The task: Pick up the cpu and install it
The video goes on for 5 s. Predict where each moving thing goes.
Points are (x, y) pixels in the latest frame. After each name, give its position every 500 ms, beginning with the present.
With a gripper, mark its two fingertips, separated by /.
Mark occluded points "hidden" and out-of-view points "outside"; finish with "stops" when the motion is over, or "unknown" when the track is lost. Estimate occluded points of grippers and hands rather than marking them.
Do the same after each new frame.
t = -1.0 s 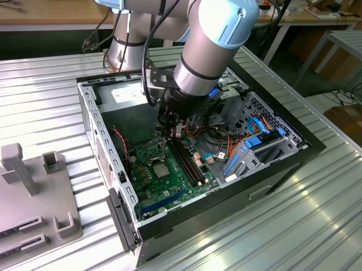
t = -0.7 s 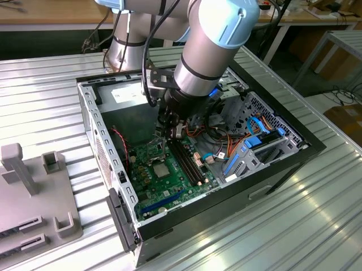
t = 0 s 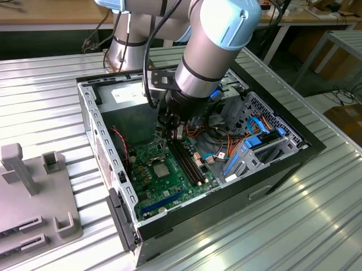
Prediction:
metal CPU socket load plate: (156, 151) (156, 151) (156, 151) (156, 151) (156, 152) (156, 152) (156, 153) (157, 156) (159, 163) (161, 169) (161, 169)
gripper: (166, 136)/(166, 137) (167, 137)/(167, 137) (167, 138)/(167, 138) (168, 139)/(168, 139) (168, 139)/(168, 139) (169, 141)/(169, 141) (169, 142)/(169, 142) (170, 143)/(170, 143) (171, 145)/(171, 145) stops

